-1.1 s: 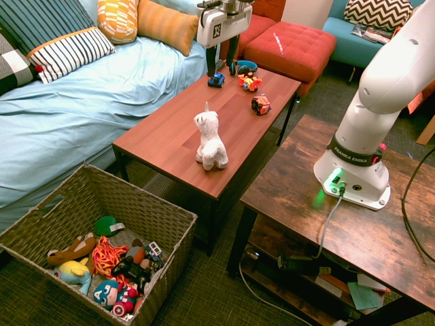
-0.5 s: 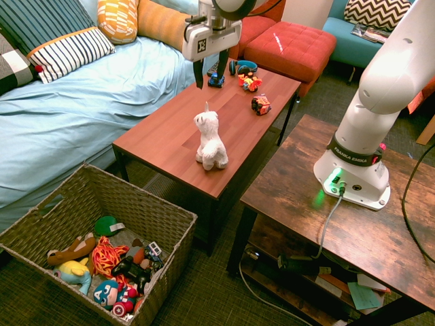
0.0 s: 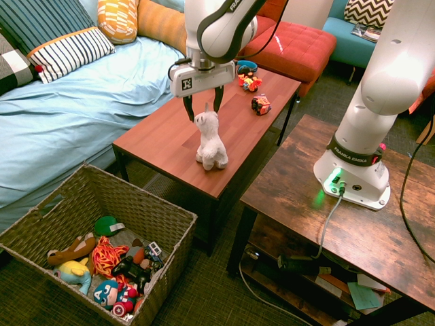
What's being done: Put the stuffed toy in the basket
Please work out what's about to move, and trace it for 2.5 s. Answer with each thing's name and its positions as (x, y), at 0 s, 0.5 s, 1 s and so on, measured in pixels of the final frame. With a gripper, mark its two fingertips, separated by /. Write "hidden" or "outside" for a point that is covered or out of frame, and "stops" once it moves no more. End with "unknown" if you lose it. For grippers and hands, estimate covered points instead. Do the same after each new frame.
white stuffed llama: (211, 141) (206, 138) (201, 136) (194, 135) (160, 165) (126, 196)
robot gripper: (192, 122)/(215, 113) (191, 121)/(210, 113) (189, 120)/(204, 114) (184, 122)/(196, 116) (147, 154)/(158, 147) (110, 186)/(119, 178)

